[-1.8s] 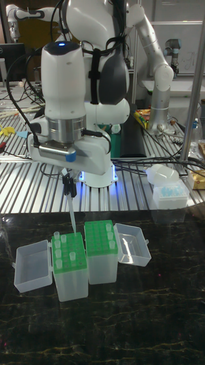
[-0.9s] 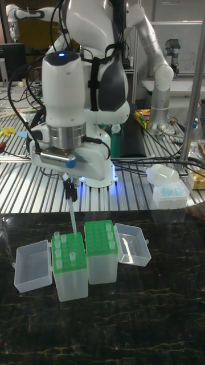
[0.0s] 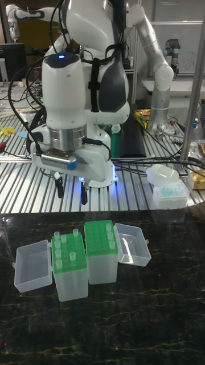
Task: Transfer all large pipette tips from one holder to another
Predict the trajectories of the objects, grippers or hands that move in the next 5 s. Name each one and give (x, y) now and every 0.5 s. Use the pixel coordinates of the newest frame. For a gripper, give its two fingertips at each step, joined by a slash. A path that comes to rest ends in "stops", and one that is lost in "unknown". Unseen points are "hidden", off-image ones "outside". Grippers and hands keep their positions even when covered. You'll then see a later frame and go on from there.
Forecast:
robot gripper with black fingers: (61, 197)/(84, 204) (58, 197)/(87, 205) (61, 197)/(92, 206) (71, 199)/(101, 208) (81, 201)/(110, 209) (85, 204)/(114, 213) (88, 209)/(118, 218) (92, 214)/(121, 223) (94, 217)/(123, 227) (94, 220)/(123, 230) (94, 223)/(124, 233)

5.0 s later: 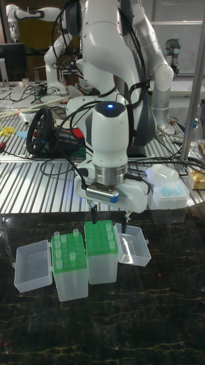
large clear pipette tip: (108, 242) (108, 242) (108, 242) (108, 242) (108, 242) (108, 242) (109, 242) (109, 236) (109, 229) (109, 221) (107, 216)
robot gripper with black fingers: (94, 223)/(124, 233) (94, 224)/(124, 233) (94, 224)/(124, 233) (99, 225)/(119, 232) (104, 227)/(114, 230) (105, 227)/(113, 230) (106, 227)/(113, 229) (106, 221)/(113, 223) (106, 212)/(113, 215) (106, 204)/(113, 207) (104, 199)/(111, 201)

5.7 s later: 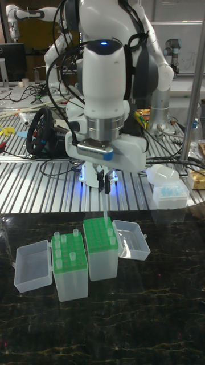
large clear pipette tip: (105, 209) (101, 209) (97, 208) (94, 207) (88, 212) (82, 216) (79, 218) (76, 221) (74, 223) (74, 225) (75, 227)
robot gripper with black fingers: (101, 191)/(108, 193) (97, 190)/(104, 192) (93, 189)/(101, 191) (90, 188)/(98, 191) (83, 192)/(91, 195) (77, 196)/(85, 199) (74, 199)/(82, 202) (71, 202)/(78, 205) (69, 204)/(76, 206) (69, 206)/(77, 208) (70, 208)/(78, 210)

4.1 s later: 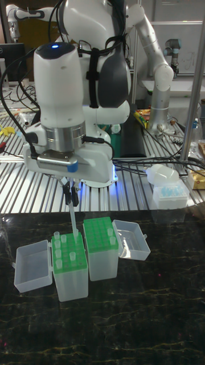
large clear pipette tip: (73, 223) (74, 225) (75, 227) (76, 230) (79, 248) (80, 252) stops
robot gripper with black fingers: (68, 204)/(76, 206) (69, 206)/(77, 208) (70, 208)/(78, 210) (70, 211)/(78, 213) (66, 211)/(82, 215) (63, 210)/(86, 216) (60, 209)/(90, 216) (63, 209)/(96, 217) (74, 209)/(106, 218) (82, 211)/(113, 220) (89, 214)/(120, 224)

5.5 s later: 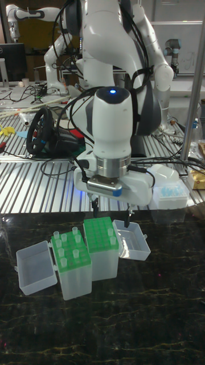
large clear pipette tip: (110, 247) (110, 247) (110, 247) (110, 247) (110, 247) (110, 247) (110, 247) (110, 245) (110, 243) (110, 240) (109, 233)
robot gripper with black fingers: (95, 217)/(127, 227) (96, 221)/(127, 231) (96, 225)/(127, 235) (96, 228)/(127, 237) (99, 230)/(123, 237) (103, 231)/(119, 235) (107, 232)/(115, 234) (107, 230)/(114, 232) (108, 227)/(115, 229) (107, 223)/(114, 225) (106, 215)/(113, 218)

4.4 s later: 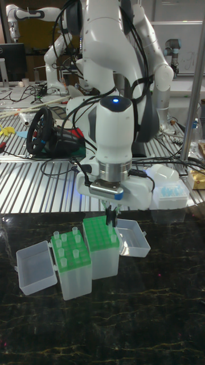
large clear pipette tip: (110, 241) (109, 234) (109, 228) (107, 222) (105, 215) (102, 208) (99, 211) (96, 216) (92, 220) (89, 223) (86, 224)
robot gripper with black fingers: (108, 225)/(115, 227) (106, 217)/(113, 219) (105, 209)/(112, 211) (104, 203)/(111, 205) (101, 196)/(108, 198) (99, 189)/(106, 191) (96, 192)/(103, 194) (92, 196)/(100, 198) (88, 200)/(96, 202) (85, 203)/(93, 206) (82, 205)/(90, 207)

